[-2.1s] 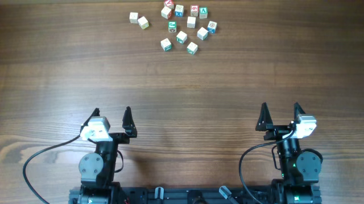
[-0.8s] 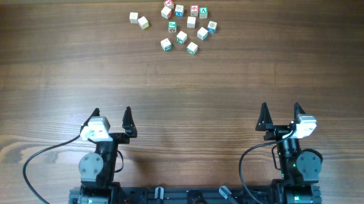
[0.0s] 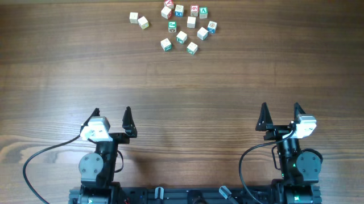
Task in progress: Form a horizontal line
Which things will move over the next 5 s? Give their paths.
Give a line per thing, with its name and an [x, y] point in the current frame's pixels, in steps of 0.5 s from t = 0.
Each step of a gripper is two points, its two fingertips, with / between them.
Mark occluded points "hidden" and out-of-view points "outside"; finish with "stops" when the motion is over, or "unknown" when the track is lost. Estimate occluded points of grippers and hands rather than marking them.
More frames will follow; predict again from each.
left gripper: [97, 108]/[129, 107] [100, 104]/[131, 104] [108, 87]/[140, 96] [110, 59]/[144, 71] [110, 11]/[146, 13] [136, 4]/[168, 3] [135, 11]/[166, 7] [134, 18]/[164, 12] [135, 24]/[156, 17] [138, 25]/[150, 19] [138, 31]/[150, 27]

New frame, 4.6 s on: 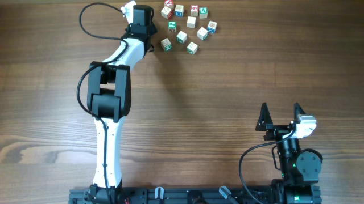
left gripper: [138, 25]/[150, 20] [138, 32]/[150, 28] [147, 49]/[159, 48] [158, 74]/[170, 74] [155, 82]/[167, 82] [150, 81]/[161, 81] [145, 80]/[156, 80] [145, 80]/[156, 80] [143, 80]/[159, 80] [139, 65]/[163, 65] [138, 4]/[167, 4]

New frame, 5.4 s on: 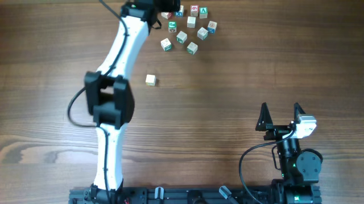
green letter block: [172, 27] hidden hidden hidden hidden hidden hidden [168, 79] stops
left gripper: [155, 1]/[179, 1] [164, 19]/[179, 19] [162, 19]/[173, 19] [160, 32]/[172, 32] [163, 60]/[174, 60] [163, 76]/[176, 76] [164, 67]/[179, 68] [167, 49]/[184, 50] [170, 2]/[190, 3] [145, 2]/[167, 2] [90, 7]/[120, 6]

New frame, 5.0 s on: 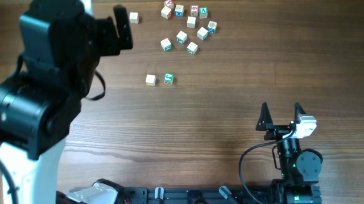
left gripper: [90, 7]/[120, 6] [85, 29]/[117, 28] [85, 29]/[117, 28] [85, 29]/[117, 28] [96, 50]/[123, 49] [109, 76]/[131, 74] [118, 94]/[136, 92] stops
right gripper: [265, 102]/[297, 103] [272, 100]/[297, 105] [283, 98]/[290, 98] [253, 69]/[258, 69] [235, 67]/[241, 68] [221, 73]/[226, 73] [215, 73]/[221, 72] [214, 54]/[223, 53] [205, 29]/[219, 30] [203, 27]/[219, 29] [206, 26]/[219, 28]

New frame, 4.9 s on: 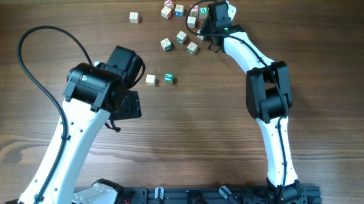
white block with blue side: hidden hidden [212, 28] hidden hidden hidden hidden hidden hidden [183, 80] [183, 80]
left gripper: [118, 94]/[136, 92] [118, 94]/[136, 92] [118, 94]/[136, 92] [118, 94]/[136, 92] [118, 94]/[136, 92] [118, 94]/[136, 92] [118, 94]/[136, 92] [118, 94]/[136, 92] [118, 94]/[136, 92] [121, 89]/[138, 86] [129, 76]/[143, 73]
right gripper: [206, 26]/[218, 29] [205, 23]/[219, 25] [204, 17]/[219, 19] [204, 24]/[219, 27] [206, 27]/[217, 29] [210, 33]/[221, 35] [184, 69]/[195, 70] [178, 78]/[189, 78] [175, 79]/[194, 79] [180, 72]/[198, 72] [183, 61]/[195, 61]

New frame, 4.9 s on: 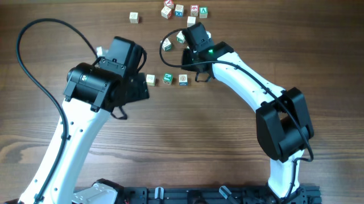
left gripper: [129, 79]/[143, 75] [133, 65]/[142, 61] [116, 61]/[121, 63] [112, 69]/[117, 72] [111, 74]/[115, 78] [113, 76]/[117, 79] [116, 75]/[120, 78] [122, 72]/[126, 73] [126, 72]/[129, 73] [130, 73]/[133, 74] [132, 74]/[135, 74]
right gripper: [184, 61]/[197, 61] [178, 60]/[187, 60] [166, 57]/[171, 57] [166, 66]/[170, 66] [166, 71]/[170, 71] [166, 73]/[170, 73] [166, 72]/[170, 72] [191, 67]/[195, 67] [195, 71]/[199, 71] [193, 76]/[196, 76] [191, 79]/[195, 79]

